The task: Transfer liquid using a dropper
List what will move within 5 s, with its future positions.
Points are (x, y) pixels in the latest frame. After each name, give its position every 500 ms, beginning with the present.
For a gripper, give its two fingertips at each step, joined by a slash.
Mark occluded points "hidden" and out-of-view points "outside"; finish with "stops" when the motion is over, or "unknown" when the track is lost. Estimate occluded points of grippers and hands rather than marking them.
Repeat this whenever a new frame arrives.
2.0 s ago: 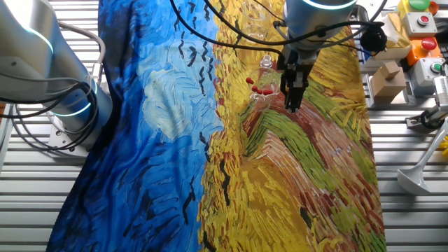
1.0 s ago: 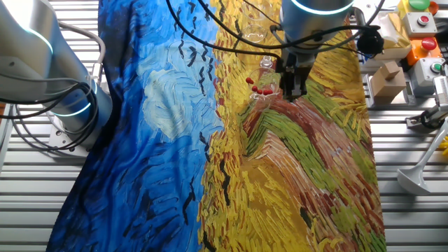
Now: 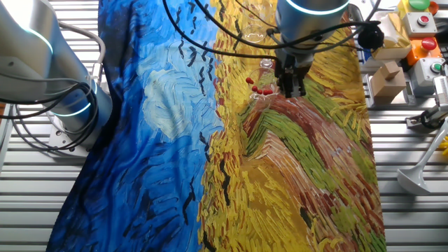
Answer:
gripper: (282, 92)/(282, 92) (282, 92)/(282, 92) (282, 92)/(282, 92) (282, 92)/(282, 92) (278, 89)/(278, 89) (263, 82)/(263, 82) (259, 80)/(259, 80) (258, 79)/(258, 79) (250, 80)/(250, 80) (243, 78)/(243, 78) (242, 76)/(244, 79)

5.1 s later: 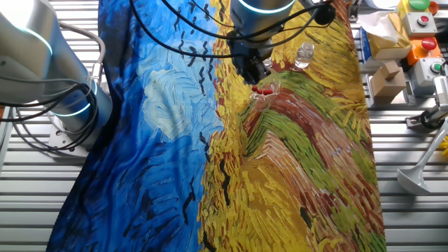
glass dropper with red bulb: (254, 89) (254, 89) (254, 89) (254, 89) (254, 89) (255, 88) (255, 88) (255, 83) (256, 77) stops
gripper: (242, 76)/(245, 80) (241, 69)/(254, 86) (243, 71)/(251, 83) (243, 71)/(251, 83) (244, 73)/(251, 84) (246, 77)/(249, 81) (248, 78)/(248, 79) (248, 72)/(248, 72) (248, 62)/(248, 63) stops

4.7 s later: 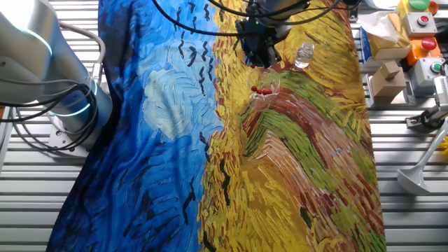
glass dropper with red bulb: (257, 74) (257, 74) (256, 72) (254, 65) (255, 56) (260, 50) (268, 47) (276, 45) (278, 45) (279, 42) (283, 34)
gripper: (249, 62)/(249, 63) (249, 62)/(249, 63) (249, 62)/(249, 63) (245, 54)/(245, 54) (246, 44)/(246, 44) (254, 37)/(254, 37) (263, 34)/(263, 34) (271, 34)/(271, 34) (270, 34)/(271, 34) (270, 32)/(270, 32) (277, 22)/(277, 22)

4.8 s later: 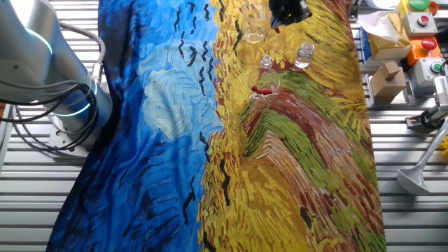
glass dropper with red bulb: (281, 38) (286, 29) (291, 27) (295, 27) (299, 28) (299, 29) (300, 31) (300, 34) (300, 37) (300, 39) (300, 40)
gripper: (275, 25)/(275, 26) (279, 17)/(279, 17) (284, 16)/(284, 16) (290, 15)/(290, 15) (292, 17)/(292, 17) (292, 19)/(293, 19) (292, 20)/(293, 21) (293, 23)/(293, 23) (293, 27)/(293, 27) (293, 29)/(293, 30) (292, 31)/(292, 31)

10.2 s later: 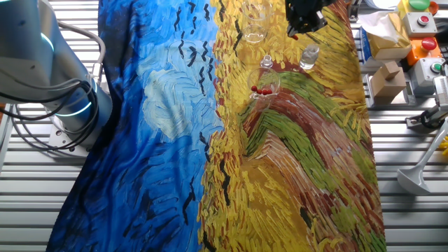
gripper: (290, 35)/(290, 35) (291, 34)/(291, 34) (293, 31)/(293, 31) (294, 30)/(295, 30) (295, 30)/(295, 30) (297, 30)/(297, 31) (299, 32)/(299, 32) (301, 33)/(301, 33) (303, 34)/(303, 35) (307, 34)/(307, 34) (308, 36)/(308, 36)

